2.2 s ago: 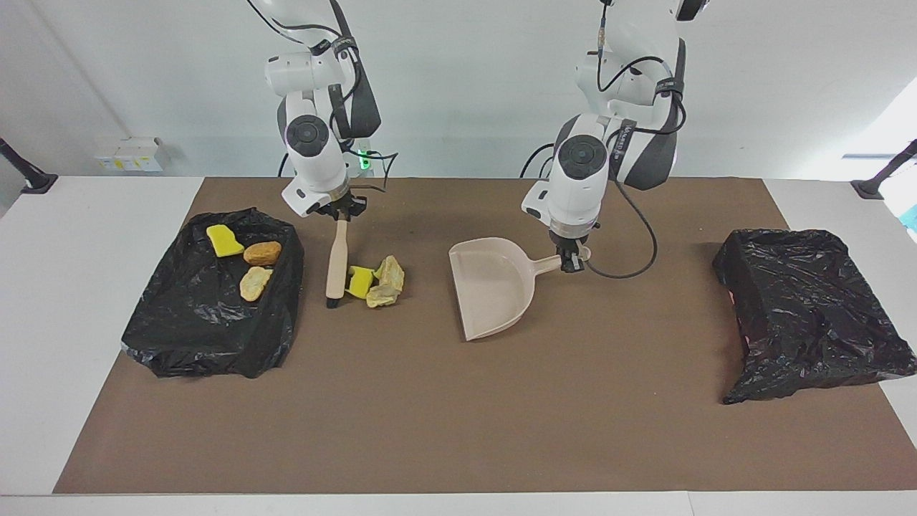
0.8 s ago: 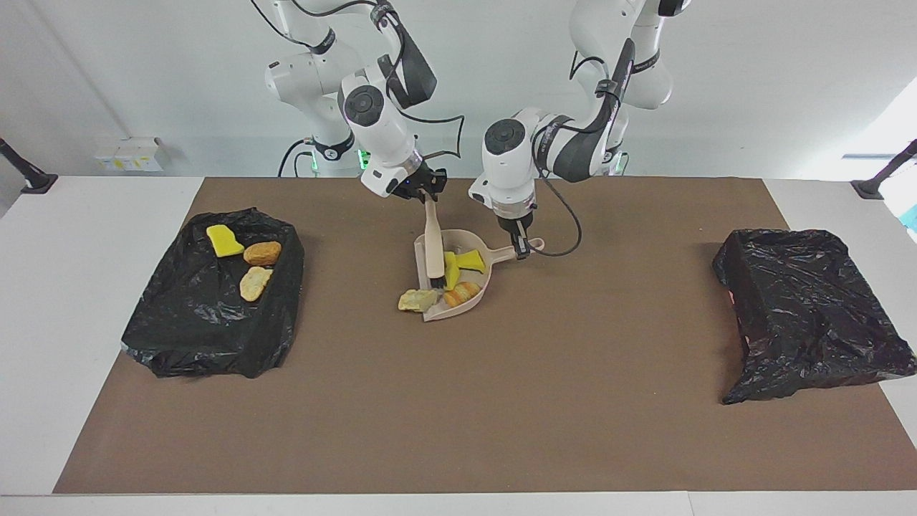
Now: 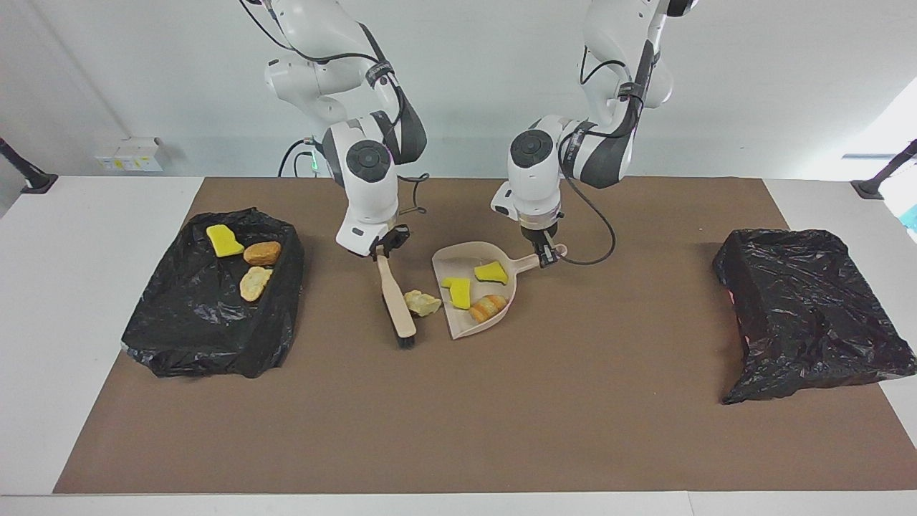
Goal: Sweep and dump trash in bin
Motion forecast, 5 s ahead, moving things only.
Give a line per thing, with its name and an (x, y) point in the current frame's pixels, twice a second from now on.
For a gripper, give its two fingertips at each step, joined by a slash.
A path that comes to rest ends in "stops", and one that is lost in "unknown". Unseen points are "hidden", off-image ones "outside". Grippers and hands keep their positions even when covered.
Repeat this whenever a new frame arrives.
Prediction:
beige hand brush: (394, 298) (431, 281) (425, 248) (414, 210) (412, 186) (428, 188) (452, 197) (464, 209) (459, 214) stops
beige dustpan: (479, 285) (476, 285) (477, 288) (478, 288) (489, 282) (514, 273) (572, 269) (680, 263) (743, 255) (811, 267) (857, 278)
yellow sponge piece: (457, 291) (468, 282) (466, 285) (464, 285) (474, 281) (500, 273) (558, 269) (665, 264) (730, 256) (794, 267) (835, 278)
yellow sponge wedge: (490, 272) (489, 269) (489, 276) (489, 280) (500, 276) (524, 270) (582, 267) (689, 260) (752, 251) (821, 255) (870, 261)
pale flat bread piece: (421, 302) (453, 292) (443, 290) (438, 286) (451, 277) (476, 268) (534, 264) (642, 258) (708, 253) (752, 274) (767, 279)
golden croissant: (487, 307) (484, 305) (481, 310) (480, 312) (490, 310) (512, 305) (571, 302) (682, 294) (751, 285) (826, 292) (873, 303)
robot's left gripper: (540, 256)/(544, 266) (534, 255)/(538, 266) (534, 265)/(537, 276) (541, 278)/(543, 289) (554, 285)/(556, 297) (592, 277)/(594, 289) (666, 277)/(669, 290) (762, 267)/(767, 280) (835, 240)/(843, 252) outside outside
robot's right gripper: (375, 258)/(385, 256) (430, 228)/(439, 225) (422, 208)/(433, 206) (402, 146)/(414, 145) (398, 145)/(408, 144) (434, 153)/(444, 152) (462, 168)/(471, 168) (457, 173)/(466, 173) (455, 181)/(464, 181) (456, 184)/(467, 184) (451, 181)/(484, 180)

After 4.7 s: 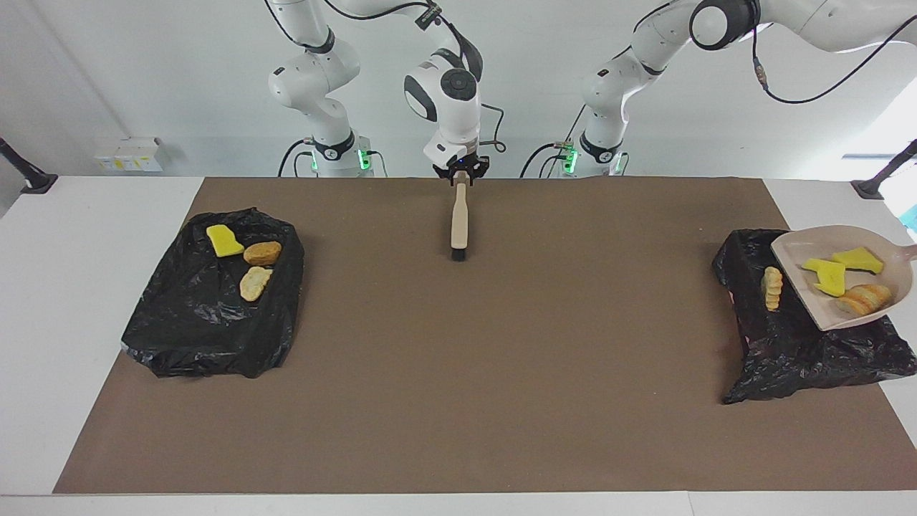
beige dustpan: (847, 275) (859, 278) (870, 274) (886, 265) (840, 263) (771, 267) (686, 282) (597, 287) (533, 295) (481, 316) (456, 327)
yellow sponge piece: (827, 275) (837, 279) (833, 286) (821, 297) hidden (820, 298) stops
yellow sponge wedge: (858, 259) (872, 261) (862, 270) (833, 287) hidden (830, 290) stops
pale flat bread piece: (772, 288) (767, 278) (765, 275) (763, 273) (762, 272) hidden (762, 272) stops
golden croissant: (865, 298) (873, 304) (868, 313) (857, 330) stops
robot's left gripper: outside outside outside outside outside (862, 220)/(871, 234) (750, 224)/(762, 235) (631, 217)/(644, 224) (544, 223)/(558, 227) (477, 249)/(490, 252) (453, 262)/(471, 264)
robot's right gripper: (453, 184)/(471, 184) (448, 182)/(483, 181) (408, 181)/(446, 182) (328, 176)/(371, 173) (289, 177)/(335, 174) (247, 176)/(296, 176) (216, 181)/(268, 183) (213, 181)/(265, 184) (202, 179)/(254, 182) (205, 168)/(257, 170) (205, 167)/(256, 169)

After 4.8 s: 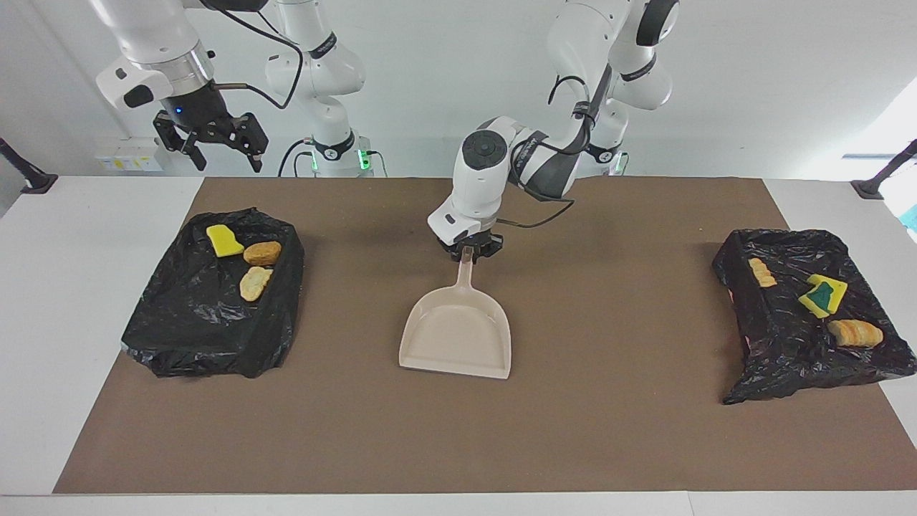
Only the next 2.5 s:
robot's left gripper: (461, 259)/(474, 261) (468, 271)/(503, 275) (553, 297)/(595, 302) (635, 286)/(681, 291) (690, 243)/(738, 244) (698, 191)/(747, 192)

